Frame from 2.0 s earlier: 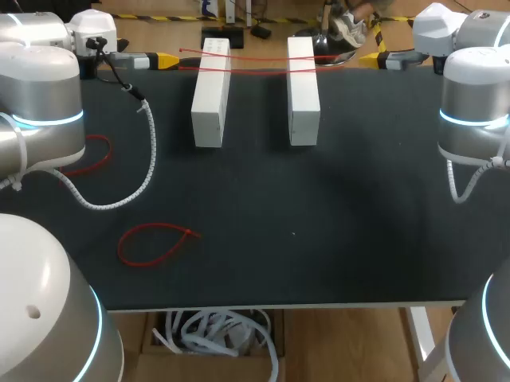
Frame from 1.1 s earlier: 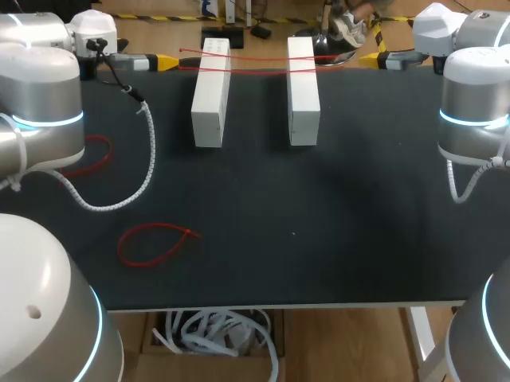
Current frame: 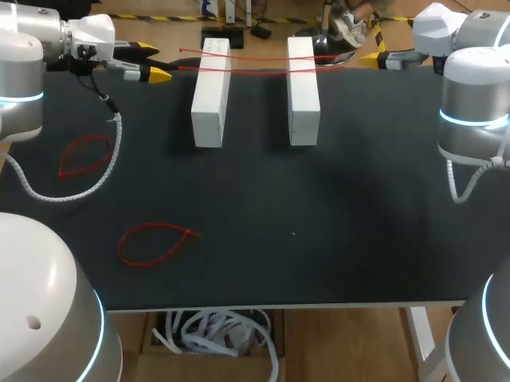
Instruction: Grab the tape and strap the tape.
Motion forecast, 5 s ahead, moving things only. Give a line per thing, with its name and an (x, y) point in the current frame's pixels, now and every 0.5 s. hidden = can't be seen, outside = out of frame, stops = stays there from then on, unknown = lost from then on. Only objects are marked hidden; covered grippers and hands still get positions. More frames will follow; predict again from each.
robot's left gripper: (160, 63) (164, 62) (170, 62) (175, 63) (178, 68) (179, 69) (179, 69) (178, 68) (179, 68) (180, 69) (182, 64)

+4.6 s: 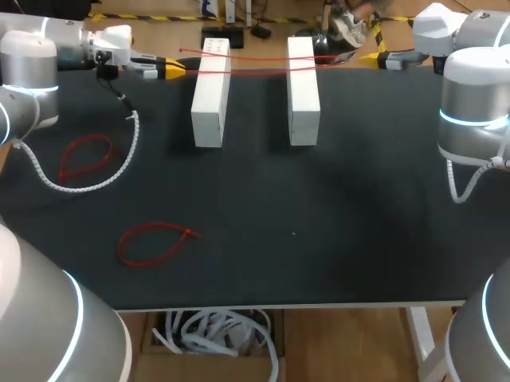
red zip tie: (262, 72) (266, 72) (270, 71) (277, 60) (286, 43) (295, 30) (302, 31) (302, 29) (314, 24) (323, 22) (328, 21)
robot's left gripper: (180, 69) (184, 62) (188, 49) (198, 43) (203, 25) (213, 20) (221, 18) (221, 17) (235, 13) (245, 9) (250, 4)

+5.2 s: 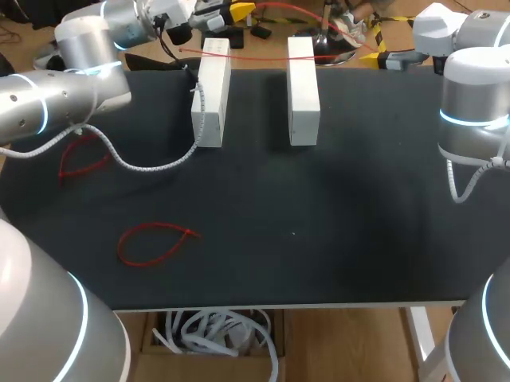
red zip tie: (327, 23) (326, 23) (325, 23) (328, 21) (331, 16) (330, 15) (333, 16) stops
robot's right gripper: (386, 42) (386, 42) (386, 42) (386, 42) (386, 42) (386, 42) (389, 39) (379, 54) (383, 53) (383, 50) (380, 48)

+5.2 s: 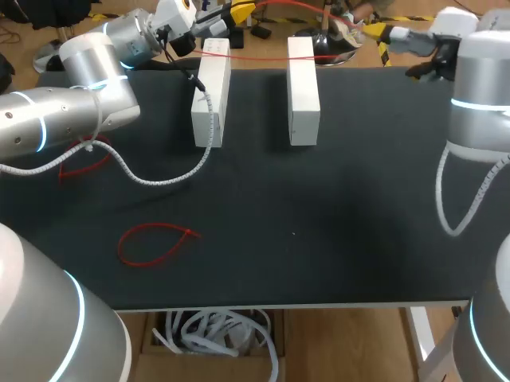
robot's right gripper: (387, 54) (396, 46) (401, 36) (399, 37) (402, 38) (418, 29) (410, 17) (410, 22) (406, 18) (405, 23) (406, 27)

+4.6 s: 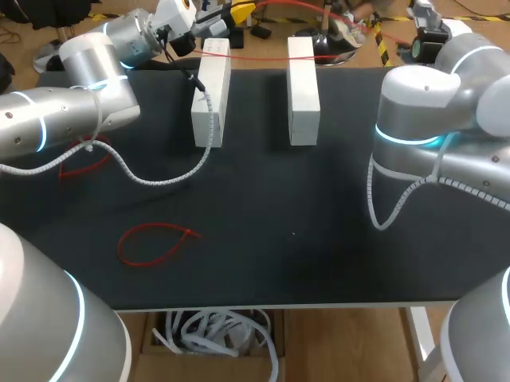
red zip tie: (335, 14) (335, 13) (335, 11) (335, 11) (335, 13) (335, 14) (335, 15) (335, 17) (334, 19) (333, 20) (331, 28)

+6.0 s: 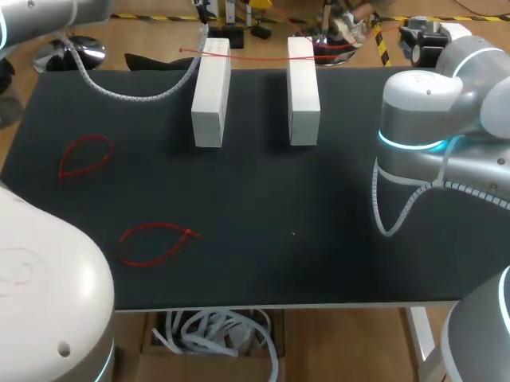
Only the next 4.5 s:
red zip tie: (328, 45) (339, 56) (342, 57) stops
robot's left gripper: (266, 1) outside outside outside outside stops

